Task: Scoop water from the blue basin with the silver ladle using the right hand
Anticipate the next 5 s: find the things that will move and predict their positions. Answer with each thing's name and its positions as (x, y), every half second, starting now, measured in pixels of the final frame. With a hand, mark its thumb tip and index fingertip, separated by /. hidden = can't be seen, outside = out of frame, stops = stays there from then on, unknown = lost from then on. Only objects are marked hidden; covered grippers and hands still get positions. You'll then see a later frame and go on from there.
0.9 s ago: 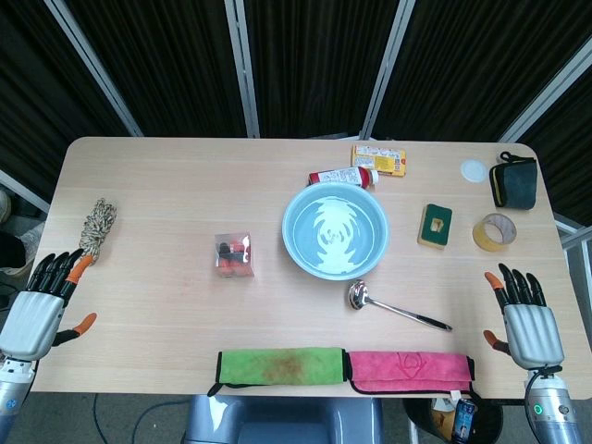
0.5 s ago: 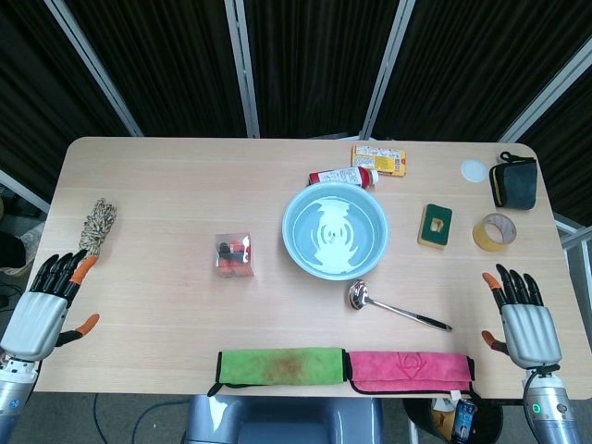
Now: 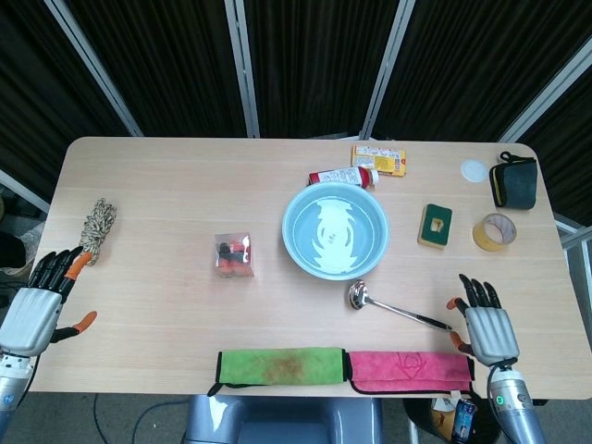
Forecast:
silver ladle: (395, 307) (395, 307) (395, 307) (395, 307) (395, 307) (397, 315) (405, 321) (415, 316) (431, 308) (447, 293) (429, 277)
left robot hand: (95, 313)/(91, 253) (94, 311)/(88, 250) (90, 309)/(82, 248) (87, 307)/(78, 246) (85, 306)/(75, 245) (83, 305)/(73, 244) (83, 306)/(73, 245) (86, 308)/(75, 246) (88, 310)/(80, 248) (95, 312)/(90, 252) (95, 310)/(89, 250)
right robot hand: (450, 332)/(448, 307) (420, 328)/(416, 309) (414, 325)/(411, 308) (407, 322)/(404, 307) (404, 317)/(402, 306) (404, 314)/(402, 309) (410, 317)/(408, 311) (423, 316)/(421, 310) (439, 311)/(438, 304) (454, 297)/(452, 290) (437, 279)/(435, 273)

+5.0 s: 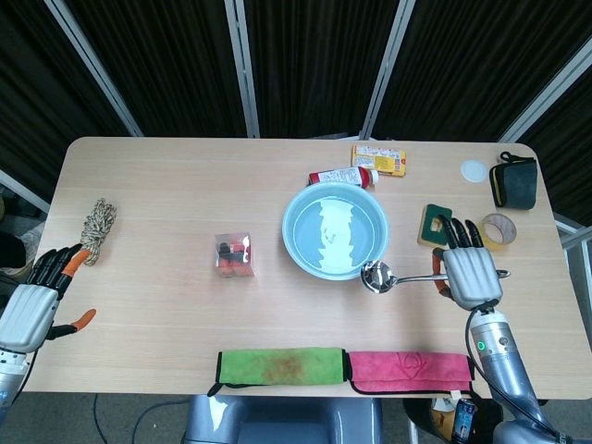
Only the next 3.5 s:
silver ladle: (429, 277) (397, 261) (379, 251) (373, 251) (365, 251) (364, 253) (362, 254) (365, 248)
left robot hand: (95, 310)/(89, 250) (87, 304)/(77, 244) (78, 298)/(66, 238) (81, 297)/(70, 237) stops
right robot hand: (437, 279)/(435, 273) (405, 262)/(403, 256) (389, 252)/(388, 246) (382, 252)/(380, 247) (375, 253)/(373, 248) (373, 254)/(372, 249) (372, 256)/(370, 251) (376, 250)/(375, 244)

